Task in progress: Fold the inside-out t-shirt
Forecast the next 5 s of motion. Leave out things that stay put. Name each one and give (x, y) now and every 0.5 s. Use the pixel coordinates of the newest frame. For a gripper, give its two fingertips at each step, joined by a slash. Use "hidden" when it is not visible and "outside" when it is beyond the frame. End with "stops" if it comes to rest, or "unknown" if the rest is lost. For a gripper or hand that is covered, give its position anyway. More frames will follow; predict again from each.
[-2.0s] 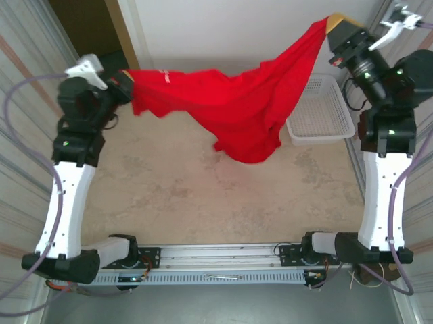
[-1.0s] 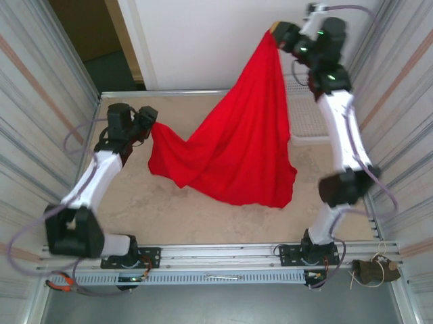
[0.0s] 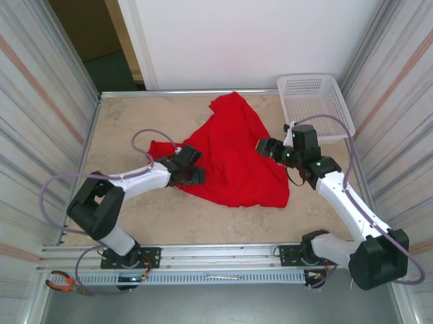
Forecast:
red t-shirt: (229, 161) (225, 158) (218, 151) (216, 148) (216, 148) (209, 150) (208, 151) (208, 150) (209, 140) (256, 100) (230, 97)
robot's left gripper: (182, 177)/(200, 177) (187, 156)/(187, 156) (143, 91)/(157, 84) (143, 151)/(158, 142) (187, 159)/(204, 156) (186, 162)/(204, 158) (208, 183)/(231, 189) (238, 194)/(259, 204) (237, 172)/(237, 172) (152, 43)/(152, 43) (159, 49)/(159, 49)
robot's right gripper: (259, 145)/(273, 150) (267, 156)/(281, 161) (268, 159)/(283, 165) (266, 183)/(285, 191) (269, 179)/(284, 187) (235, 182)/(246, 185) (250, 139)/(266, 146) (253, 145)/(258, 148) (256, 119)/(257, 119) (339, 6)/(339, 6) (316, 22)/(316, 22)

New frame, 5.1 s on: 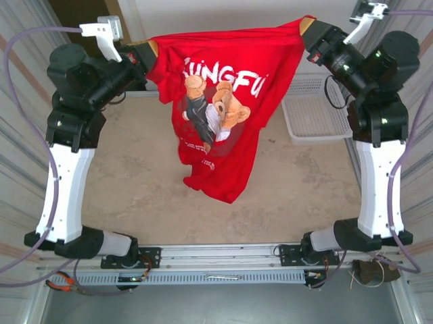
red t-shirt: (223, 99) (215, 89) (173, 84) (185, 108) (210, 144) (222, 157) (223, 158) (223, 158) (224, 157) (225, 156) (229, 158)
robot's left gripper: (152, 42)/(152, 42) (148, 34)/(148, 34) (110, 25)/(110, 25) (147, 66)/(147, 66) (242, 166)/(245, 167) (210, 146)/(228, 148) (142, 176)/(156, 165) (144, 165)/(155, 157) (141, 171)/(149, 166) (141, 162)/(142, 162) (141, 151)/(142, 150)
robot's right gripper: (309, 21)/(310, 21) (287, 24)/(288, 25) (227, 32)/(227, 32) (237, 31)/(237, 31) (252, 86)/(256, 89) (259, 87)/(271, 94) (243, 190)/(259, 188) (243, 199)/(261, 196) (250, 195)/(254, 195) (262, 176)/(262, 176) (286, 150)/(286, 150)

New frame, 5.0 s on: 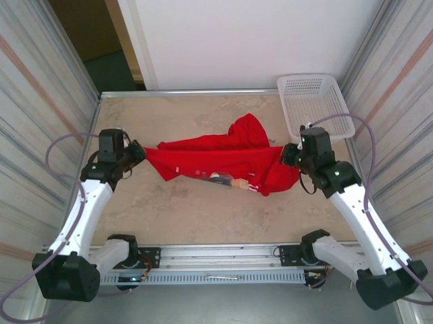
red t-shirt: (229, 158) (230, 160) (230, 161) (230, 161) (231, 161) (232, 161) (234, 161) (251, 147) (268, 138) (277, 150) (280, 156)
robot's left gripper: (141, 151)/(141, 150) (154, 144)/(160, 140) (149, 165)/(158, 158) (148, 167)/(158, 159) (150, 171)/(163, 165) (158, 182)/(170, 178) (165, 183)/(168, 182) (147, 139)/(148, 139) (130, 106)/(132, 103) (169, 127)/(175, 122) (242, 168)/(252, 171)
robot's right gripper: (286, 150)/(286, 150) (274, 136)/(288, 142) (271, 178)/(284, 181) (268, 188)/(275, 191) (286, 157)/(286, 157) (301, 153)/(301, 153) (300, 154)/(301, 154) (334, 116)/(334, 116) (354, 99)/(354, 99) (335, 107)/(335, 107) (333, 115)/(333, 115)

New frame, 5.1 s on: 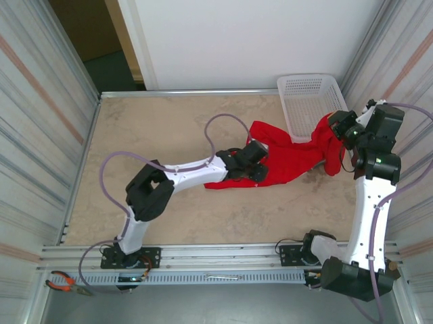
red t-shirt: (280, 157) (281, 156) (276, 154) (265, 153) (264, 153) (264, 155) (266, 151) (274, 138) (271, 118) (259, 97) (227, 96)
robot's left gripper: (252, 167)/(262, 172) (253, 170)/(264, 177) (240, 174)/(240, 174) (198, 150)/(203, 146) (206, 161)/(215, 163) (203, 159)/(212, 161) (202, 162)/(203, 162) (187, 132)/(187, 132) (164, 81)/(164, 81) (105, 27)/(105, 27) (132, 27)/(133, 27)
robot's right gripper: (332, 116)/(333, 116) (333, 115)/(333, 115) (336, 108)/(337, 108) (318, 115)/(319, 115) (311, 122)/(311, 123) (312, 124)/(312, 124) (312, 124)/(312, 124) (349, 101)/(349, 101) (377, 64)/(377, 64) (380, 28)/(380, 28) (320, 8)/(320, 8)

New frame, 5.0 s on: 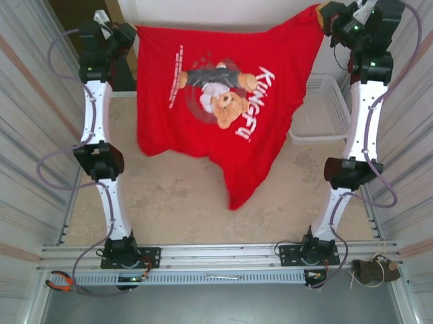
red t-shirt: (225, 96) (222, 93) (222, 111) (225, 161) stops
robot's left gripper: (132, 27)/(132, 27) (107, 26)/(107, 26) (145, 153)/(145, 153) (145, 180)/(145, 179) (131, 166)/(140, 157) (150, 122)/(161, 115) (157, 118)/(169, 112) (168, 113)/(168, 113) (149, 105)/(156, 98) (140, 121)/(148, 111) (142, 180)/(154, 171)
robot's right gripper: (321, 7)/(321, 7) (327, 22)/(327, 22) (283, 178)/(283, 178) (288, 201)/(291, 206) (295, 181)/(305, 192) (264, 162)/(276, 168) (261, 163)/(272, 170) (263, 169)/(274, 176) (266, 168)/(276, 176) (266, 166)/(277, 174) (268, 164)/(279, 171)

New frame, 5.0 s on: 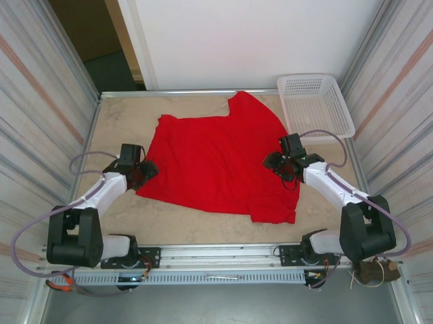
red t-shirt: (223, 163) (223, 163) (223, 163) (223, 163) (223, 163) (223, 163) (223, 163) (223, 163) (223, 159) (223, 156) (223, 154)
robot's left gripper: (142, 179)/(154, 170) (143, 181)/(150, 175) (141, 180)/(141, 180) (137, 188)/(147, 179) (135, 181)/(147, 172) (136, 181)/(150, 173) (141, 181)/(155, 175) (142, 181)/(154, 178) (146, 180)/(147, 180) (135, 175)/(135, 175) (130, 182)/(130, 182)
robot's right gripper: (268, 164)/(279, 171) (271, 164)/(284, 173) (262, 192)/(277, 197) (250, 217)/(265, 215) (254, 219)/(255, 219) (260, 215)/(260, 215) (265, 224)/(265, 224) (265, 224)/(266, 224) (267, 222)/(267, 222) (273, 197)/(273, 197) (274, 196)/(275, 196)

